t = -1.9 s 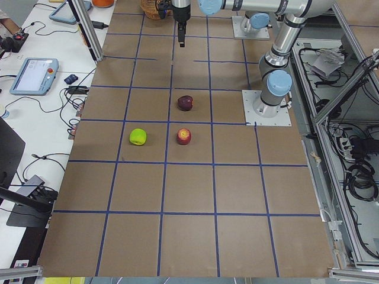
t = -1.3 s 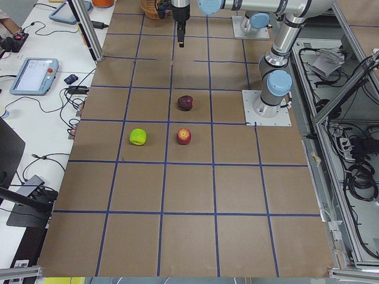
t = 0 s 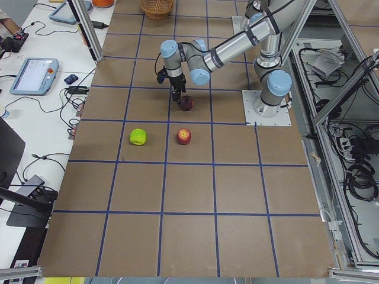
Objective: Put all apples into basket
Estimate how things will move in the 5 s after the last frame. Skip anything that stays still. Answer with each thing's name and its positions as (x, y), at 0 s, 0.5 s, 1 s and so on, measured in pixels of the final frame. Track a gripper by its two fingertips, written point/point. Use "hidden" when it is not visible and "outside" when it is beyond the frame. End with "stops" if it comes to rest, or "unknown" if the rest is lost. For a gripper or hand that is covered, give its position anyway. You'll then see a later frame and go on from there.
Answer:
dark red apple: (185, 103) (184, 101) (182, 98) (177, 78) (173, 60) (172, 58) stops
robot's left gripper: (179, 102)/(183, 91) (184, 109)/(188, 98) (182, 105)/(184, 96) (175, 84)/(175, 74) (174, 64)/(173, 55) (173, 63)/(173, 54) (172, 59)/(171, 48) (166, 73)/(168, 61) (174, 102)/(177, 89) (182, 127)/(186, 113) (181, 137)/(186, 124)
robot's right gripper: outside outside outside outside outside outside outside (182, 4)/outside (173, 26)/(173, 19) (170, 46)/(170, 39) (169, 55)/(170, 47)

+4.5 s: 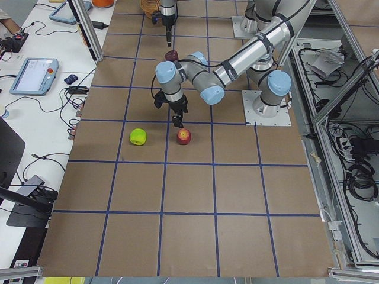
red-yellow apple: (184, 137) (184, 137) (184, 137) (183, 134) (176, 123) (171, 104) (168, 80) (170, 61) (170, 59) stops
robot's left gripper: (182, 125)/(186, 111) (181, 137)/(186, 123) (182, 142)/(187, 128) (183, 143)/(188, 130) (178, 137)/(181, 125) (169, 110)/(171, 100) (169, 86)/(170, 77) (172, 67)/(170, 58) (174, 60)/(170, 52) (175, 59)/(170, 49) (166, 65)/(163, 54)
robot's right gripper: (170, 45)/(170, 38) (169, 54)/(170, 47) (171, 59)/(171, 51) (172, 61)/(173, 54) (174, 63)/(174, 55) (173, 61)/(173, 55) (163, 38)/(166, 32) (160, 10)/(163, 4) outside outside outside

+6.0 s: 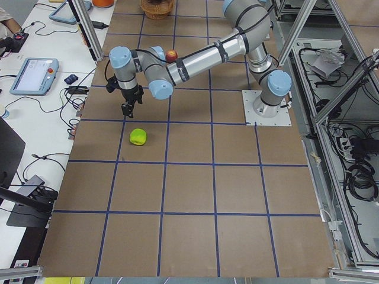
green apple: (138, 137) (138, 137) (138, 137) (138, 137) (139, 132) (140, 125) (145, 110) (151, 91) (157, 74) (164, 59) (171, 54)
robot's left gripper: (133, 117)/(141, 104) (132, 131)/(140, 118) (134, 138)/(141, 125) (138, 147)/(145, 133) (140, 145)/(144, 134) (142, 134)/(146, 123) (150, 119)/(152, 108) (155, 95)/(155, 85) (162, 82)/(162, 73) (167, 65)/(164, 57) (178, 56)/(175, 48)
robot's right gripper: outside outside (161, 11)/(164, 5) (165, 35)/(170, 28) (168, 49)/(173, 42) (169, 57)/(174, 50) (171, 62)/(175, 54) (168, 58)/(171, 51) (155, 28)/(161, 21) outside outside

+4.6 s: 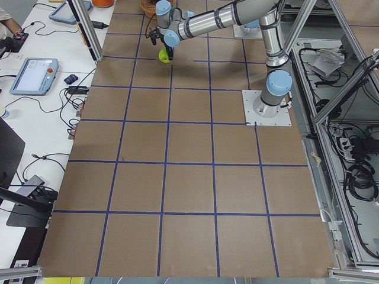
green apple: (165, 56) (172, 54) (175, 53) (175, 53) (175, 53) (175, 53) (175, 53) (175, 53) (175, 53) (175, 53) (169, 38)
robot's left gripper: (169, 62)/(166, 54) (179, 56)/(176, 48) (179, 55)/(176, 45) (181, 46)/(178, 36) (189, 43)/(189, 33) (189, 44)/(191, 33) (180, 43)/(183, 31) stops
robot's right gripper: outside outside (158, 3)/outside (159, 3)/outside outside (160, 8)/(162, 0) (169, 33)/(170, 25) (174, 50)/(173, 42) (175, 54)/(175, 47) stops

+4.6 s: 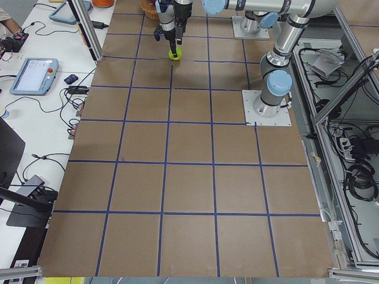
green apple: (175, 53) (168, 35) (160, 16) (157, 5) (159, 5) (160, 5) stops
robot's right gripper: (176, 58)/(176, 50) (173, 54)/(173, 47) (161, 28)/(162, 21) (156, 3)/outside (158, 2)/outside (160, 6)/outside (159, 7)/(160, 0) outside outside outside outside

